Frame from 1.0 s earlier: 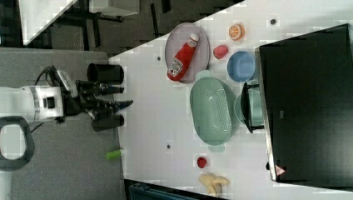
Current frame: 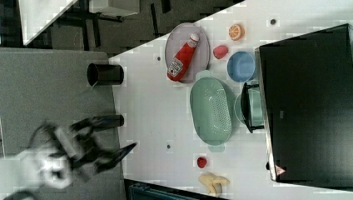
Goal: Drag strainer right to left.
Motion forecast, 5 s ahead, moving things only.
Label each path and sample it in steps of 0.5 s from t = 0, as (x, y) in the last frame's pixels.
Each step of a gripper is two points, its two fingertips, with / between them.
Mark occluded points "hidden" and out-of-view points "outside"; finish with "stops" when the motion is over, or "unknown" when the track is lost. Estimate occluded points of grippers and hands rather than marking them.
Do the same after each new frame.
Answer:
green oval strainer: (212, 111) (212, 111) (212, 111) (209, 112) (202, 113) (192, 116) (181, 120) (171, 121) (160, 122) (155, 123) (152, 124)
black robot gripper: (108, 117)/(137, 143) (151, 113)/(169, 138) (194, 110)/(201, 133) (212, 108)/(214, 130) (199, 109)/(202, 130) (188, 111)/(191, 132) (177, 113)/(180, 134) (168, 114)/(170, 133) (159, 114)/(161, 133) (155, 115)/(156, 134) (153, 117)/(154, 135)

